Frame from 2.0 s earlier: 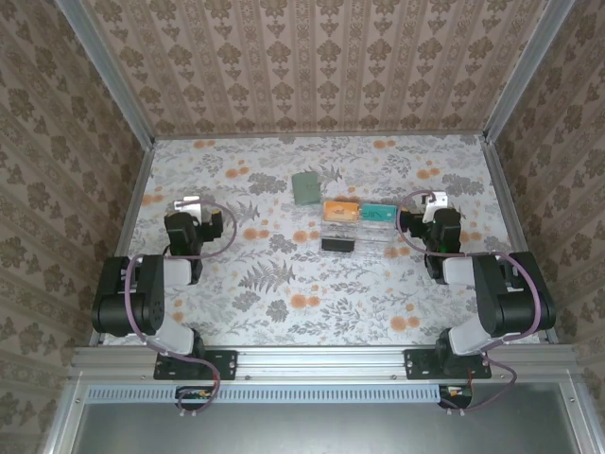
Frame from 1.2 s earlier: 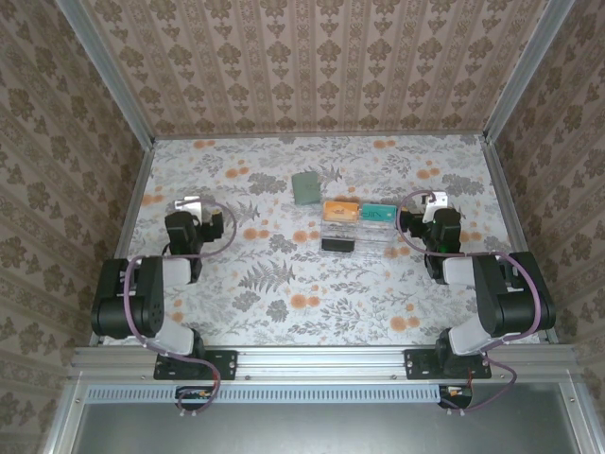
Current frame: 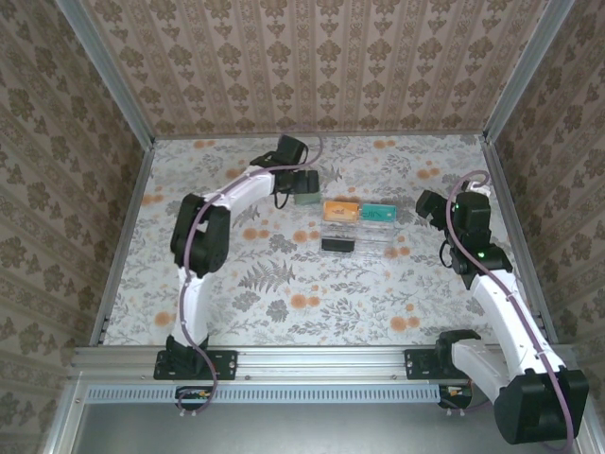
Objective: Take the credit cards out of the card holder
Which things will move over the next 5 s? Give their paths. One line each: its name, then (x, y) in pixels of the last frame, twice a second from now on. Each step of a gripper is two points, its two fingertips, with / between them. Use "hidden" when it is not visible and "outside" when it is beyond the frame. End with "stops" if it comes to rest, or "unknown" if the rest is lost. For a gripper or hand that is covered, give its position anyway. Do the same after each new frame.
green card holder: (306, 188) (305, 191) (293, 221) (284, 283) (292, 296) (290, 294) (290, 294) (290, 294) (291, 295) (286, 294) (285, 292)
robot's left gripper: (281, 186)/(310, 185) (293, 186)/(317, 187) (276, 211)/(297, 212) (265, 272)/(289, 272) (267, 286)/(300, 281) (217, 277)/(247, 261) (204, 291)/(233, 274) (203, 298)/(232, 280) (214, 295)/(240, 280) (261, 281)/(261, 281) (276, 290)/(276, 290)
robot's right gripper: (429, 196)/(461, 211) (423, 201)/(455, 215) (403, 206)/(435, 217) (370, 216)/(403, 219) (350, 233)/(385, 231) (315, 264)/(334, 259) (284, 290)/(297, 284) (286, 295)/(299, 289) (294, 291)/(295, 291) (292, 287)/(293, 287) (290, 285)/(291, 285)

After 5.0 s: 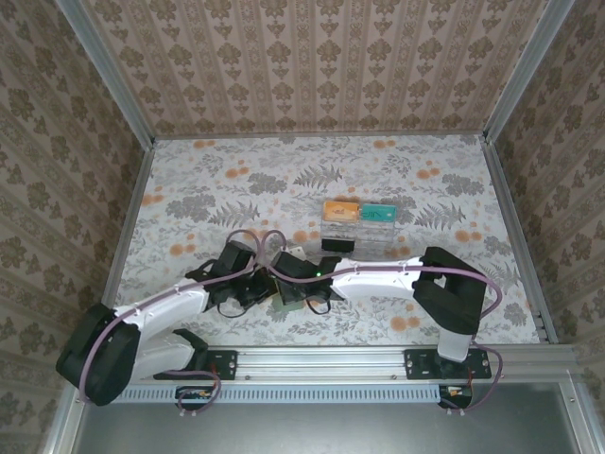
robot's left gripper: (276, 291)/(276, 291) (273, 292)/(273, 292) (285, 273)/(285, 273) (290, 283)/(290, 283) (297, 282)/(297, 282) (282, 275)/(282, 275) (267, 280)/(268, 280) (267, 279)/(268, 278) (283, 284)/(283, 284) (287, 286)/(288, 286) (283, 285)/(289, 282)
robot's right gripper: (291, 286)/(291, 285) (297, 280)/(298, 280) (296, 283)/(297, 283) (297, 284)/(298, 283) (297, 271)/(298, 271) (301, 280)/(313, 277) (290, 287)/(304, 281) (295, 290)/(299, 287) (294, 288)/(295, 288) (301, 286)/(301, 286) (311, 281)/(311, 281)

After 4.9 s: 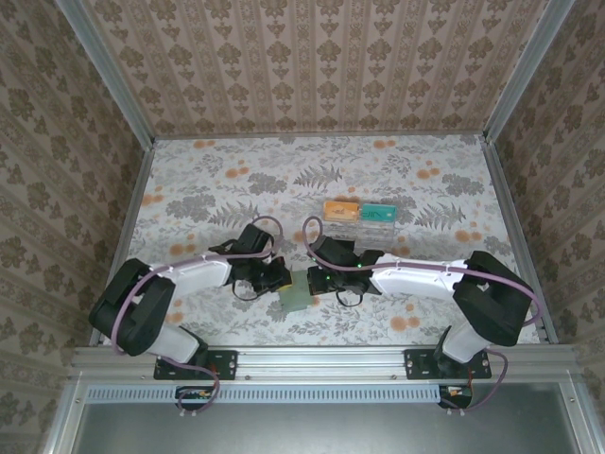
green card holder: (295, 291) (280, 286) (276, 292) (287, 291) (298, 289) (302, 288) (305, 288) (305, 288) (303, 288) (300, 288) (298, 288)
robot's left gripper: (289, 285)/(289, 285) (243, 261)/(258, 252) (240, 270)/(255, 261) (249, 274)/(263, 266) (271, 280)/(285, 275) (276, 285)/(289, 281) (282, 286)/(295, 283) (287, 285)/(301, 282) (286, 286)/(308, 281) (280, 281)/(303, 277) (278, 286)/(301, 282)
robot's right gripper: (312, 281)/(312, 281) (282, 266)/(283, 266) (299, 265)/(300, 265) (347, 281)/(356, 281) (337, 284)/(342, 284) (336, 285)/(338, 285) (335, 288)/(337, 288) stops

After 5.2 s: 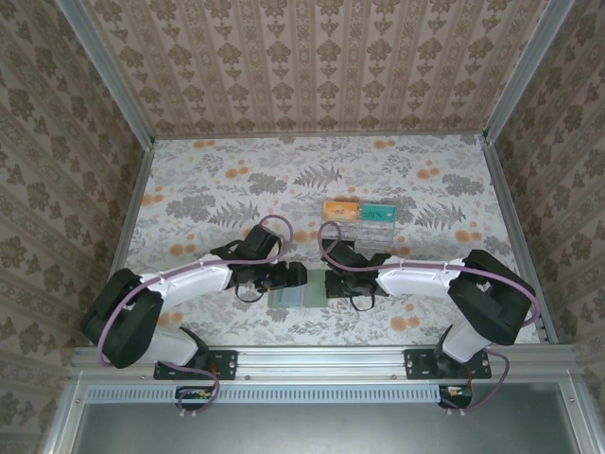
robot's left gripper: (281, 285)/(304, 281) (286, 284)/(309, 279) (291, 282)/(313, 278) (305, 282)/(327, 280) (302, 275)/(323, 272) (280, 278)/(281, 278) (279, 288)/(279, 288) stops
robot's right gripper: (331, 287)/(333, 287) (332, 288)/(333, 288) (331, 287)/(333, 287) (333, 279)/(341, 279) (338, 281)/(346, 282) (306, 280)/(313, 280) (301, 286)/(305, 287) (299, 287)/(303, 288) (300, 288)/(305, 290) (302, 288)/(302, 289) (310, 287)/(311, 287)

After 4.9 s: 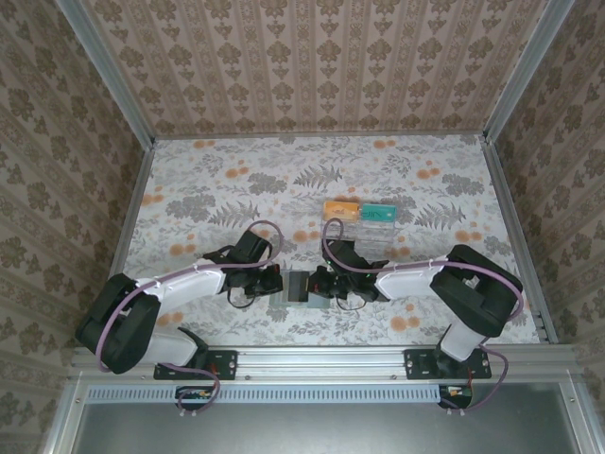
black credit card: (299, 287) (300, 287) (300, 287) (318, 283) (332, 266) (344, 253) hidden hidden hidden hidden hidden
robot's left gripper: (279, 288)/(279, 288) (279, 288)/(279, 288) (279, 288)/(279, 288) (278, 287)/(278, 287) (267, 267)/(288, 262) (251, 245)/(279, 235) (237, 240)/(264, 227) stops
robot's right gripper: (309, 287)/(309, 287) (305, 286)/(310, 288) (309, 286)/(309, 286) (327, 285)/(328, 285) (336, 259)/(337, 259) (341, 244)/(341, 244) (337, 245)/(337, 245) (338, 243)/(338, 242) (336, 249)/(337, 242) (340, 242)/(343, 232) (341, 239)/(347, 228)

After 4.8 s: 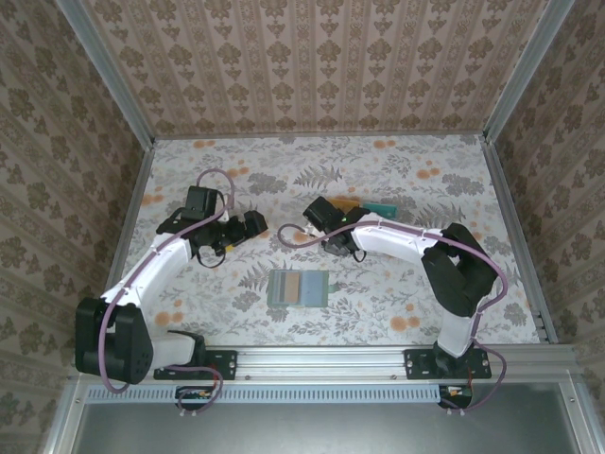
robot's left gripper: (238, 242)/(263, 228) (250, 248)/(267, 239) (269, 273)/(280, 269) (273, 283)/(284, 279) (275, 287)/(286, 283) (275, 284)/(285, 281) (280, 286)/(290, 282) (284, 285)/(298, 280) (283, 284)/(297, 280) (298, 278)/(311, 275) (311, 282)/(323, 280)
robot's right gripper: (342, 240)/(345, 230) (331, 236)/(340, 229) (319, 285)/(323, 285) (321, 289)/(325, 289) (321, 289)/(325, 289) (321, 289)/(325, 289) (321, 289)/(325, 289) (321, 289)/(325, 289) (320, 289)/(325, 289) (320, 289)/(326, 288) (334, 284)/(342, 284)

